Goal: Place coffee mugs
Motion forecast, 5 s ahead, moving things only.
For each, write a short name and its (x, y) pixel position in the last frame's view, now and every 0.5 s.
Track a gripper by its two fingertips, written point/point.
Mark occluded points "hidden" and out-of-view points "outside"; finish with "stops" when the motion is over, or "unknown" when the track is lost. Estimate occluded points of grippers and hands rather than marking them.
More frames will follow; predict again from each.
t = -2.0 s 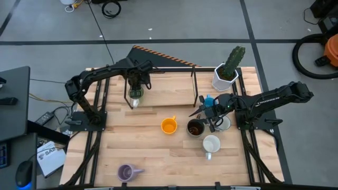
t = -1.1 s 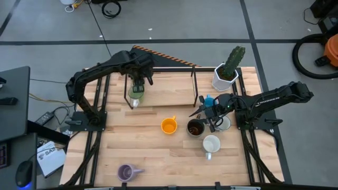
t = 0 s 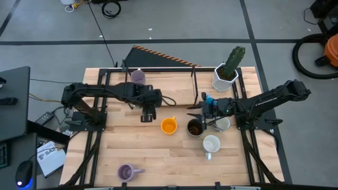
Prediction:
robot's left gripper: (154, 103)/(154, 109) (145, 101)/(145, 106) (147, 94)/(147, 100) (146, 92)/(147, 98) (145, 86)/(146, 91) (145, 85)/(147, 90) (144, 84)/(146, 89) (144, 84)/(146, 89) (144, 84)/(146, 89) (144, 84)/(146, 89) (147, 86)/(148, 92)
robot's right gripper: (186, 113)/(186, 108) (176, 117)/(176, 113) (175, 127)/(174, 122) (177, 137)/(175, 132) (179, 141)/(176, 133) (175, 138)/(172, 130) (171, 137)/(169, 129) (171, 135)/(168, 127) (171, 136)/(169, 129) (172, 133)/(170, 129) (172, 130)/(171, 129)

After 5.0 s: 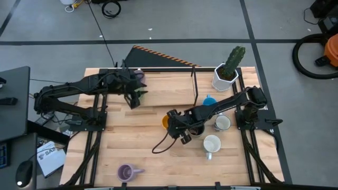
orange mug: (170, 122) (165, 114) (163, 90) stops
robot's left gripper: (147, 86)/(148, 92) (145, 95)/(146, 101) (145, 96)/(146, 101) (141, 86)/(143, 91) (141, 87)/(143, 91) (142, 89)/(143, 93) (144, 84)/(146, 88) (146, 83)/(148, 88) (145, 79)/(147, 83) (149, 78)/(151, 83) (154, 81)/(155, 86)
robot's right gripper: (172, 130)/(171, 129) (168, 121)/(167, 120) (165, 99)/(164, 98) (168, 96)/(168, 95) (167, 98)/(167, 96) (167, 98)/(165, 92) (168, 97)/(165, 89) (173, 95)/(172, 86) (172, 105)/(171, 95) (175, 108)/(175, 98) (178, 117)/(177, 107)

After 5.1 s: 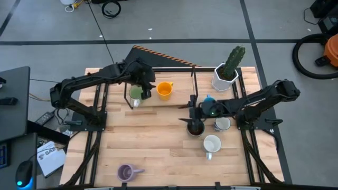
orange mug: (165, 91) (165, 91) (165, 91) (165, 91) (164, 91) (164, 91) (161, 91) (158, 89) (155, 82) (154, 79) (154, 77)
robot's left gripper: (155, 82)/(156, 87) (156, 81)/(157, 86) (160, 87)/(160, 92) (161, 92)/(159, 97) (162, 94)/(160, 98) (161, 95)/(160, 97) (160, 97)/(159, 98) (156, 93)/(156, 94) (155, 85)/(155, 86) (154, 81)/(154, 82) (154, 81)/(154, 82)

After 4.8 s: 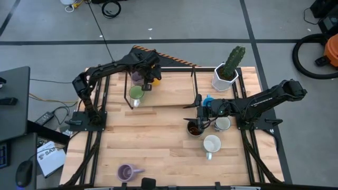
robot's left gripper: (154, 81)/(154, 82) (154, 82)/(154, 83) (154, 82)/(154, 84) (154, 83)/(154, 87) (156, 78)/(155, 84) (160, 98)/(159, 104) (148, 138)/(148, 146) (130, 156)/(134, 162) (122, 165)/(129, 169) (118, 171)/(128, 175) (118, 174)/(126, 177)

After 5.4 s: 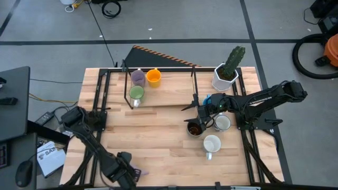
purple mug: (132, 173) (139, 163) (142, 148) (143, 135) (152, 119) (160, 107) (160, 98) (159, 96) (156, 95) stops
robot's left gripper: (123, 172)/(128, 174) (130, 164)/(131, 165) (140, 140)/(141, 141) (142, 124)/(142, 126) (151, 109)/(151, 111) (161, 97)/(160, 99) (161, 87)/(161, 89) (164, 82)/(164, 84) (158, 88)/(157, 90) stops
robot's right gripper: (184, 121)/(181, 111) (184, 121)/(181, 111) (185, 124)/(182, 114) (186, 125)/(184, 115) stops

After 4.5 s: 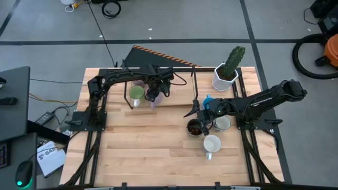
robot's left gripper: (157, 90)/(157, 91) (156, 88)/(156, 90) (156, 86)/(155, 90) (156, 82)/(154, 87) (160, 82)/(160, 87) (163, 100)/(162, 105) (164, 115)/(164, 121) (162, 119)/(161, 125) (153, 109)/(154, 114) (150, 107)/(151, 113) (150, 107)/(151, 113)
robot's right gripper: (186, 127)/(183, 117) (187, 127)/(183, 117) (187, 127)/(183, 118) (187, 127)/(184, 118) (186, 126)/(183, 117) (187, 127)/(184, 117) (187, 127)/(184, 117) (184, 121)/(183, 112) (189, 117)/(189, 108) (195, 111)/(197, 102) (207, 106)/(211, 99)

